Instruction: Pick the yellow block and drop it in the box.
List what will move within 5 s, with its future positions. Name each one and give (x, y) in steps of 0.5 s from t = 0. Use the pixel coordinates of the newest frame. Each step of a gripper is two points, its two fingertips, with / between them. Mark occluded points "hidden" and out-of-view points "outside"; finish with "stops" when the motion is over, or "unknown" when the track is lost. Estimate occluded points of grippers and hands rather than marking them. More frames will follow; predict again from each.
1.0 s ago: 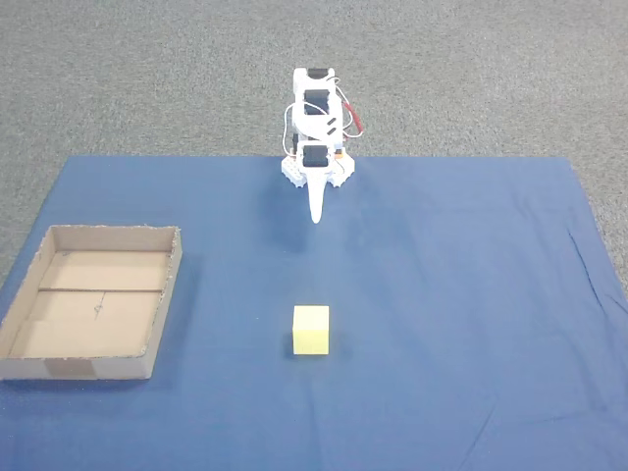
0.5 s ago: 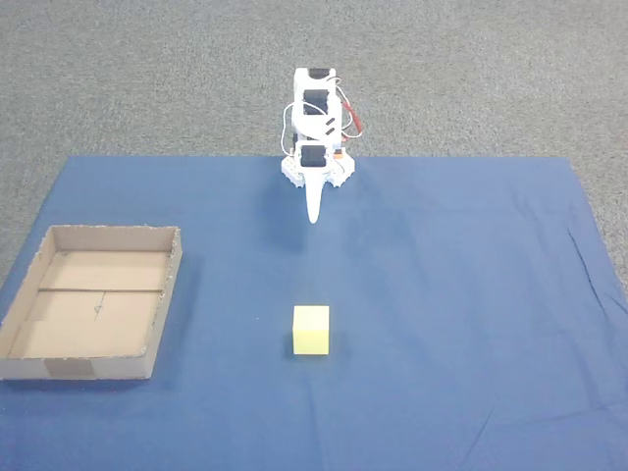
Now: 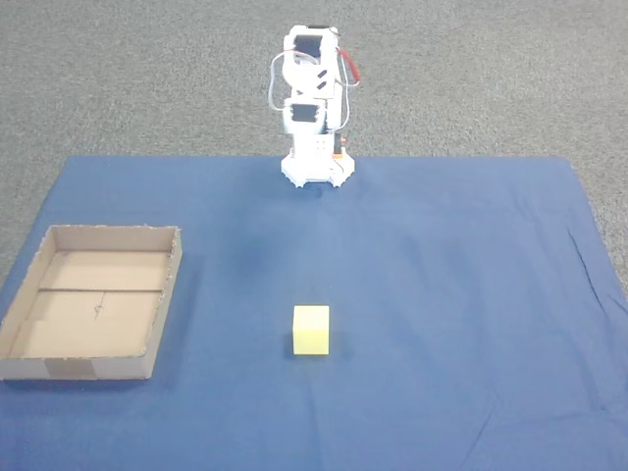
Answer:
yellow block: (311, 330) (311, 330) (311, 330) (304, 313) (115, 128) (114, 252) (94, 278) (82, 293) stops
white robot gripper: (301, 172)/(303, 179) (281, 290)/(284, 279) (315, 344)/(313, 322) (304, 327)/(304, 307) (100, 119)/(128, 127) (102, 258)/(122, 246) (171, 213)/(187, 211) (305, 163)/(307, 170) (325, 221)/(325, 217) (318, 222)/(318, 218) (318, 222)/(318, 218)

